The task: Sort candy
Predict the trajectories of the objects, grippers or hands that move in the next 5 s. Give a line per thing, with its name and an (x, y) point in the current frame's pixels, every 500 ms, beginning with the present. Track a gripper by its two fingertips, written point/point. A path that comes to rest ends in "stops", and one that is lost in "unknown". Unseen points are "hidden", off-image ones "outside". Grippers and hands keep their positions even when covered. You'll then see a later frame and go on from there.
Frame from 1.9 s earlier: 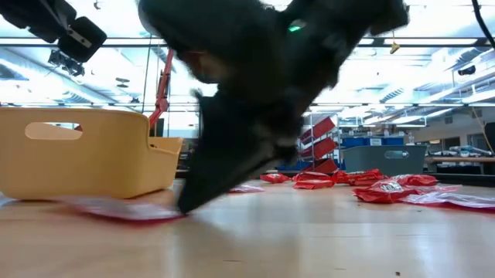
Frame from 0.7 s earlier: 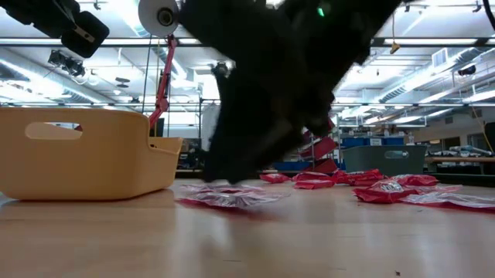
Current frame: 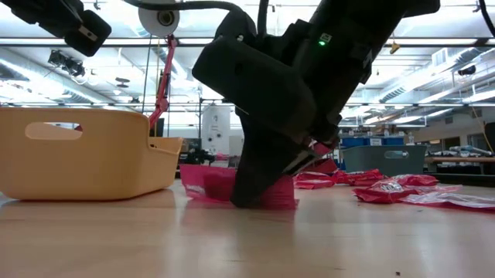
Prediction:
flat red candy packet: (238, 186) (216, 131) (163, 55) (153, 49) (169, 64) (175, 64) (172, 62) (155, 55) (100, 68) (115, 72) (112, 92)
robot's left gripper: (79, 26)/(76, 24) outside (100, 4)/(96, 2) (116, 31)/(109, 27) (137, 51)/(118, 40) (154, 59)/(144, 53) (154, 57)/(153, 57) (143, 39)/(143, 39) (85, 51)/(85, 51) (96, 56)/(96, 56) (97, 81)/(97, 81)
robot's right gripper: (244, 211)/(249, 210) (215, 132)/(216, 132) (162, 32)/(163, 33) (157, 51)/(158, 52) (182, 71)/(182, 71) (175, 59)/(175, 59) (191, 79)/(191, 81) (231, 123)/(232, 124) (253, 129)/(253, 130) (251, 124)/(252, 126) (244, 117)/(245, 118)

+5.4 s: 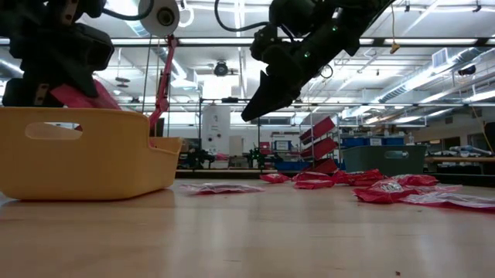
flat red candy packet: (102, 112) (101, 112) (99, 115) (94, 125) hidden hidden hidden hidden hidden hidden hidden
flat red candy packet: (222, 188) (222, 188) (222, 188) (222, 188) (222, 188) (222, 188) (222, 188) (222, 188) (221, 188) (216, 188) (210, 155)
robot's left gripper: (93, 98)/(93, 98) (94, 99)/(94, 99) (92, 103)/(95, 97) (92, 105)/(96, 95) (63, 101)/(67, 90) (77, 69)/(78, 55) (125, 57)/(125, 45) (166, 34)/(165, 24) (174, 41)/(174, 35) (171, 56)/(171, 51) (177, 50)/(176, 47)
robot's right gripper: (243, 116)/(244, 117) (242, 115)/(243, 116) (241, 114)/(242, 115) (241, 114)/(242, 115) (241, 114)/(242, 115) (241, 114)/(241, 115) (242, 141)/(239, 140) (251, 153)/(245, 151) (252, 194)/(246, 188) (254, 203)/(252, 200) (261, 175)/(261, 175)

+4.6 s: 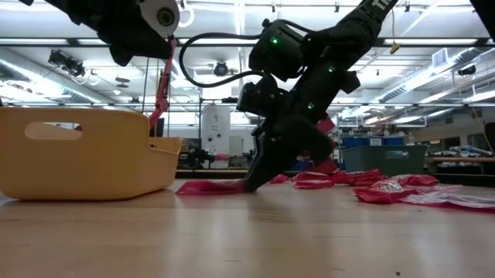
flat red candy packet: (215, 188) (209, 147) (202, 105) (197, 72) (195, 71) (185, 73) (139, 88) (84, 108) (75, 120) (71, 129) (75, 134)
robot's left gripper: (171, 57)/(171, 52) (179, 49)/(177, 46) (178, 59)/(174, 56) (180, 66)/(174, 61) (180, 66)/(175, 61) (179, 66)/(179, 65) (111, 63)/(111, 63) (65, 97)/(65, 97) (66, 108)/(66, 108) (70, 129)/(70, 129) (91, 134)/(88, 131)
robot's right gripper: (253, 202)/(252, 201) (260, 154)/(260, 154) (233, 94)/(233, 94) (225, 82)/(225, 82) (224, 80)/(224, 80) (229, 85)/(229, 92) (249, 121)/(250, 127) (234, 107)/(236, 113) (230, 102)/(232, 108) (224, 94)/(226, 100) (223, 94)/(225, 100)

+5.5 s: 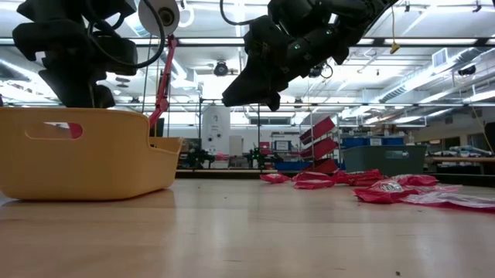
robot's left gripper: (98, 137)/(91, 130) (102, 139)/(92, 130) (91, 138)/(78, 124) (133, 127)/(124, 119) (103, 152)/(103, 152) (90, 161)/(89, 160) (105, 159)/(104, 159) (113, 156)/(113, 156) (107, 165)/(107, 165) (99, 167)/(99, 167) (115, 155)/(115, 155)

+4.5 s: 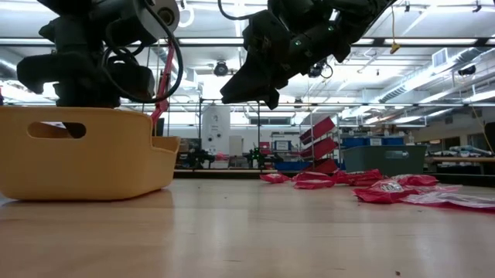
flat red candy packet: (422, 190) (422, 190) (422, 190) (422, 190) (422, 190) (422, 190) (420, 190) (410, 189) (399, 188) hidden hidden
puffy red candy packet: (384, 192) (384, 192) (384, 192) (384, 192) (384, 192) (384, 192) (383, 192) (381, 193) (378, 193) (375, 194) (374, 194)
robot's left gripper: (99, 167)/(99, 167) (115, 155)/(115, 155) (135, 141)/(135, 141) (148, 121)/(148, 121) (181, 68)/(181, 68) (191, 56)/(191, 56) (197, 53)/(197, 53) (198, 51)/(198, 51) (200, 35)/(200, 35) outside outside
robot's right gripper: (222, 91)/(223, 97) (223, 97)/(225, 102) (282, 113)/(285, 115) (359, 130)/(360, 130) (383, 123)/(386, 125) (368, 161)/(377, 164) (365, 191)/(373, 189) (367, 198)/(369, 197) (335, 145)/(335, 145) outside outside

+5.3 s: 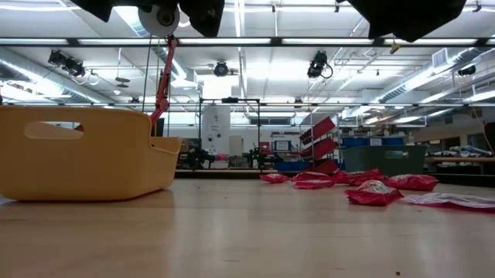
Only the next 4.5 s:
flat red candy packet: hidden hidden hidden (237, 4) (203, 21) (192, 95) (196, 175) (196, 192) (199, 190) (209, 188)
robot's left gripper: outside outside outside outside (212, 5)/(212, 5) (171, 41)/(171, 41) (145, 63)/(145, 63) (162, 50)/(162, 50) stops
robot's right gripper: outside outside outside outside outside outside (241, 85)/(243, 90) (218, 150)/(225, 152) (213, 193)/(221, 191) (221, 198)/(221, 197)

